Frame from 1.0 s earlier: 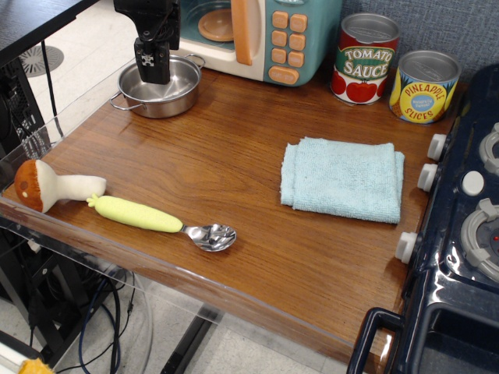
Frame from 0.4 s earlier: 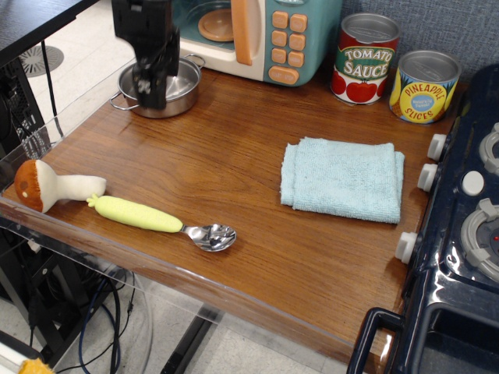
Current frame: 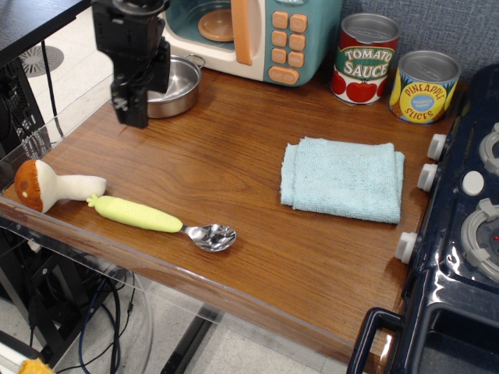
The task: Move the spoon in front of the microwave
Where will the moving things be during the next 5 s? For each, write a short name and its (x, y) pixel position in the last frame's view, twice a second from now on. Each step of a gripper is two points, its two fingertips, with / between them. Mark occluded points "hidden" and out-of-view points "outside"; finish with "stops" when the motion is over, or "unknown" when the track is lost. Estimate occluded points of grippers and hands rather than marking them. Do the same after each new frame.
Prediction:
spoon with yellow-green handle: (160, 222) (160, 222) (160, 222) (161, 222) (165, 221) (169, 215) (196, 141) (234, 93) (274, 94) (292, 111) (289, 118)
black robot gripper: (135, 125)/(158, 90) (106, 182)/(143, 146) (103, 222)/(143, 186) (115, 234)/(151, 204) (131, 218)/(150, 200) (133, 213)/(152, 194) (157, 146)/(171, 129) (193, 102)/(202, 86) (239, 103)/(244, 87) (259, 120)/(264, 104) (257, 130)/(262, 113)

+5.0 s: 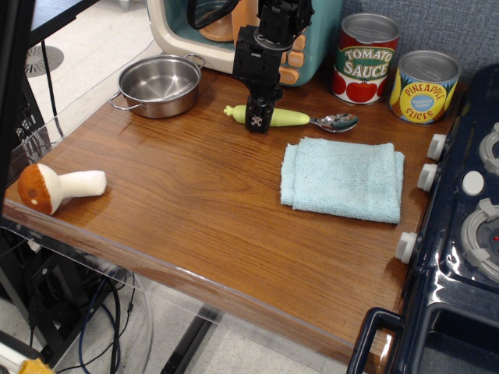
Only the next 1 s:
black robot gripper: (257, 130)/(262, 113) (255, 142)/(264, 108) (254, 97)/(262, 62)

